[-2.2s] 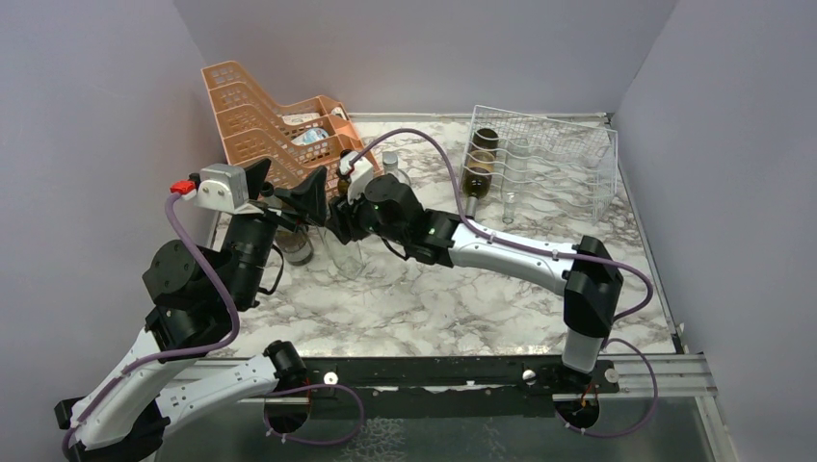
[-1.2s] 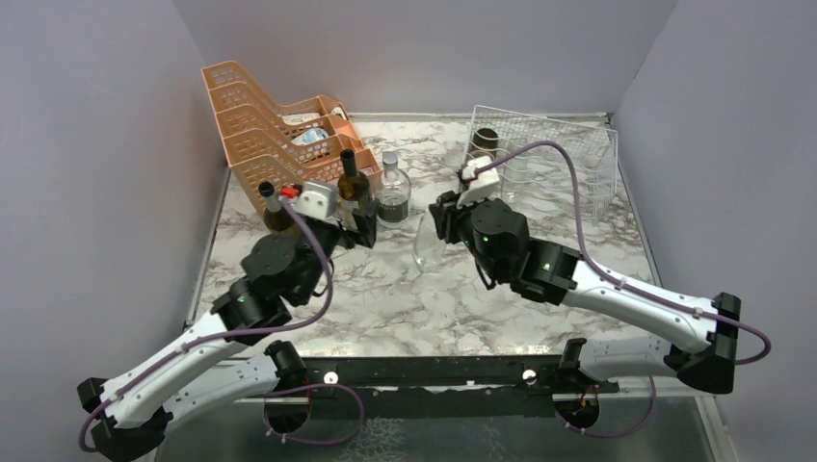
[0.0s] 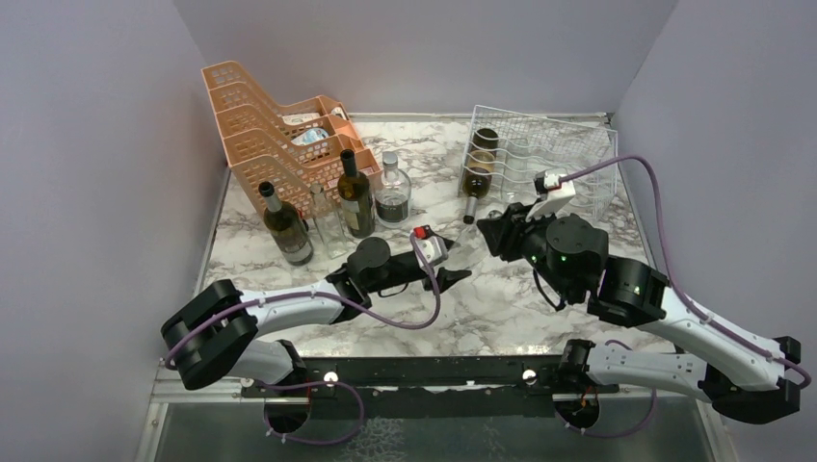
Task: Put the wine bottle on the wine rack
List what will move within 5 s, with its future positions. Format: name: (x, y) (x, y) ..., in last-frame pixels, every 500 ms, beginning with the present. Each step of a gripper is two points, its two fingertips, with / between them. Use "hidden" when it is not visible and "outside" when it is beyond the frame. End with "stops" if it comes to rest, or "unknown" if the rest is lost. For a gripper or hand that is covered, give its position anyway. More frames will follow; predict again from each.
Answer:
clear glass bottle: (467, 245) (470, 245) (474, 228) (474, 231) (479, 231) (484, 230) (498, 226) (532, 223) (544, 215) (545, 206) (544, 198)
robot's left gripper: (461, 245)/(471, 268) (465, 230)/(472, 256) (473, 217)/(472, 239) (474, 220)/(470, 240) (473, 222)/(469, 242) (468, 208)/(467, 242) (419, 182)/(446, 220) (399, 176)/(439, 200) (401, 176)/(441, 195) (399, 181)/(438, 202) (395, 185)/(434, 206)
robot's right gripper: (480, 220)/(491, 218) (487, 239)/(515, 230) (485, 252)/(516, 240) (470, 264)/(501, 251) (474, 267)/(497, 258) (484, 259)/(509, 253) (491, 251)/(516, 249) (523, 248)/(547, 253) (530, 241)/(552, 249) (531, 230)/(551, 238) (526, 218)/(545, 225)

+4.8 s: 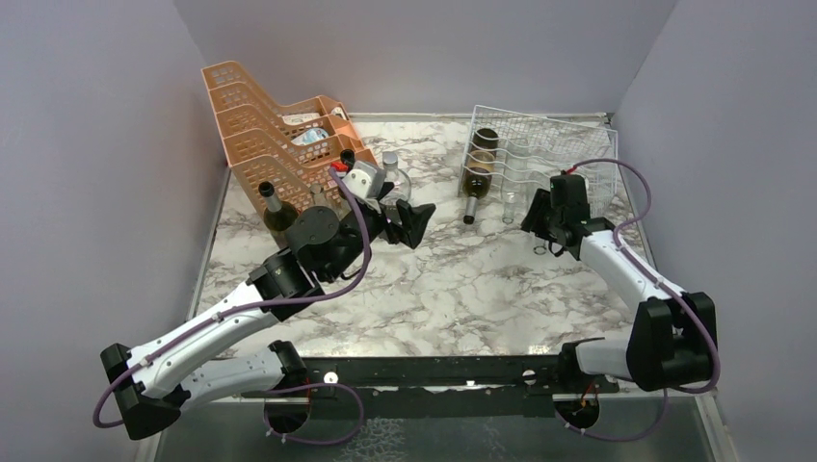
clear glass bottle: (544, 202) (544, 193) (546, 185) (547, 181) (549, 176) (549, 176) (549, 176) (549, 176) (549, 176) (549, 176) (540, 178)
robot's right gripper: (527, 223)/(546, 230) (529, 211)/(548, 218) (534, 204)/(553, 210) (538, 202)/(557, 205) (536, 196)/(554, 199) (535, 194)/(563, 198) (549, 183)/(579, 190) (552, 187)/(579, 195) (493, 168)/(514, 170) (467, 171)/(480, 172) (468, 168)/(470, 168)

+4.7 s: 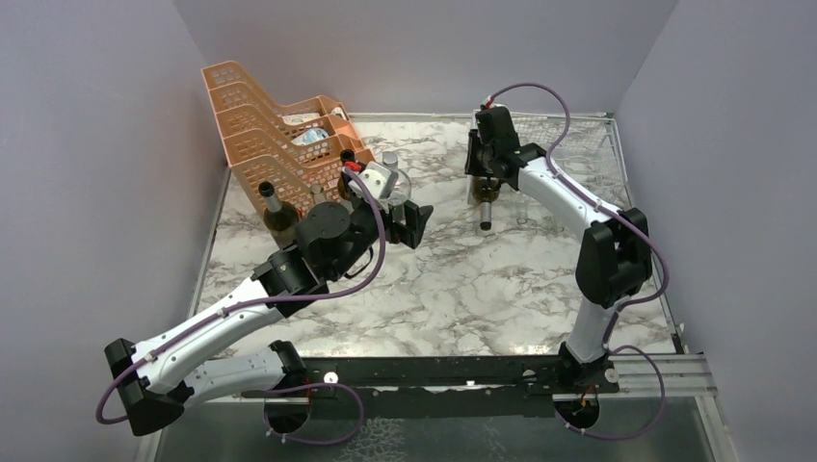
clear glass bottle: (549, 176) (535, 179) (525, 181) stops
clear glass bottle: (327, 222) (327, 222) (327, 222) (327, 222) hidden hidden hidden (327, 222) (327, 222) (330, 226) (355, 241)
white wire wine rack: (548, 161) (529, 162) (517, 162) stops
dark wine bottle with brown label: (486, 172) (468, 172) (457, 172) stops
clear glass bottle: (520, 172) (502, 173) (491, 174) stops
robot's left gripper: (391, 184)/(431, 206) (391, 183)/(431, 206) (389, 183)/(429, 205) (386, 186)/(427, 207) (380, 190)/(420, 207) (354, 189)/(394, 198) (331, 189)/(373, 194) (301, 190)/(340, 186) (300, 189)/(329, 185) (305, 190)/(319, 189) (343, 193)/(355, 196)
robot's right gripper: (467, 168)/(474, 168) (460, 167)/(462, 167) (425, 168)/(437, 168) (460, 183)/(478, 184) (514, 248)/(520, 250) (518, 237)/(522, 238) (513, 228)/(525, 231) (508, 220)/(523, 224) (504, 221)/(518, 225) (501, 224)/(515, 226) (490, 218)/(504, 217)

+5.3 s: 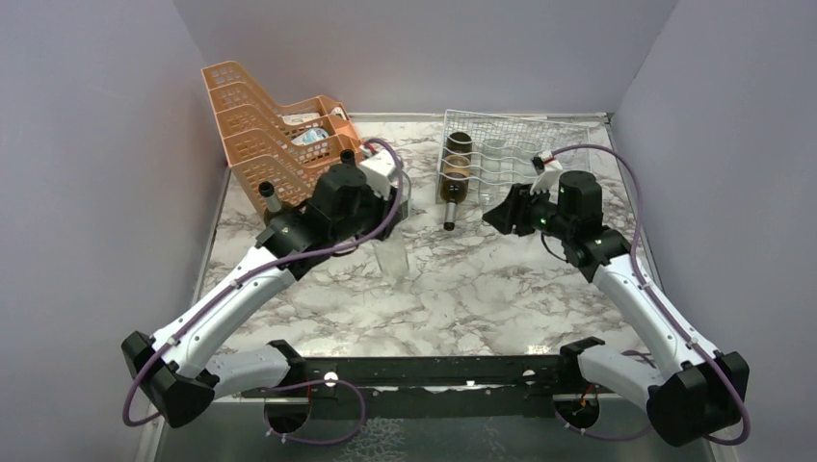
clear glass bottle: (389, 246) (414, 259) (414, 259) (413, 259) (414, 258) (428, 245) (453, 237) (464, 250) (464, 247) (468, 240) (471, 233)
robot's left gripper: (386, 208)/(397, 214) (421, 217)/(431, 225) (409, 193)/(439, 215) (354, 177)/(392, 187) (340, 180)/(379, 186) (369, 191)/(411, 207) (419, 219)/(446, 252) (447, 239)/(462, 276) (456, 249)/(464, 274) (458, 231)/(465, 255) (460, 212)/(463, 235)
robot's right gripper: (484, 216)/(496, 214) (483, 220)/(495, 216) (466, 236)/(480, 226) (417, 245)/(430, 227) (400, 232)/(406, 224) (423, 211)/(432, 204) (458, 205)/(468, 199) (466, 216)/(476, 209) (468, 223)/(477, 216) (481, 236)/(504, 221) (487, 244)/(513, 230)

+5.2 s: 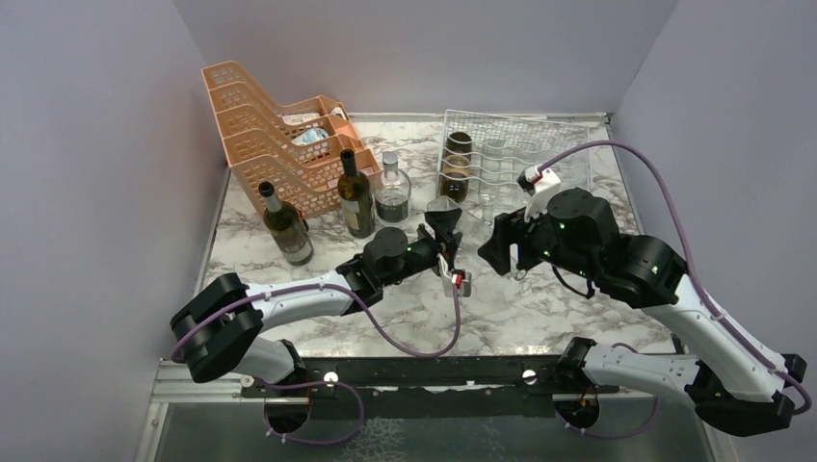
clear glass bottle: (472, 230) (472, 233) (472, 235) (480, 226) (494, 211) (525, 214) (542, 222) (551, 216) (553, 205) (555, 194) (555, 186)
robot's left gripper: (463, 212)/(463, 233) (468, 214)/(466, 233) (466, 216)/(464, 235) (466, 215)/(464, 236) (449, 195)/(464, 231) (411, 182)/(446, 219) (416, 190)/(449, 225) (416, 194)/(449, 230) (409, 213)/(440, 243) (404, 217)/(436, 247) (403, 219)/(435, 249)
robot's right gripper: (480, 249)/(507, 236) (476, 257)/(500, 247) (473, 263)/(497, 253) (476, 262)/(498, 254) (492, 239)/(517, 233) (517, 237)/(541, 237) (533, 244)/(557, 250) (541, 240)/(562, 250) (537, 226)/(556, 236) (543, 216)/(563, 223) (548, 207)/(568, 211)

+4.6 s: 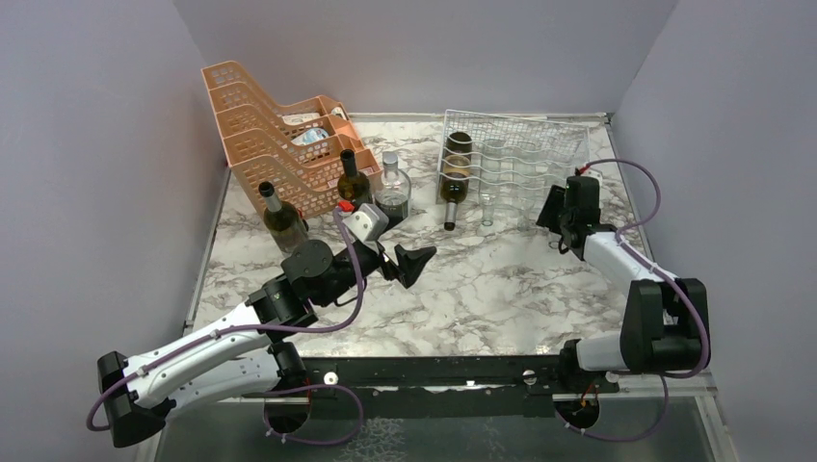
clear glass bottle: (555, 193) (555, 185) (555, 177) stops
robot's left gripper: (404, 217)/(435, 247) (403, 219)/(435, 249) (402, 221)/(434, 251) (404, 222)/(435, 251) (403, 222)/(435, 252) (399, 220)/(431, 249) (371, 214)/(412, 224) (337, 187)/(383, 197) (328, 185)/(375, 194) (324, 189)/(371, 197) (324, 191)/(370, 199)
robot's right gripper: (544, 215)/(564, 222) (547, 206)/(567, 209) (544, 196)/(564, 198) (545, 194)/(567, 196) (546, 187)/(574, 190) (561, 185)/(587, 194) (551, 211)/(569, 219) (500, 202)/(516, 204) (421, 195)/(442, 190) (378, 168)/(402, 160) (383, 165)/(395, 161)

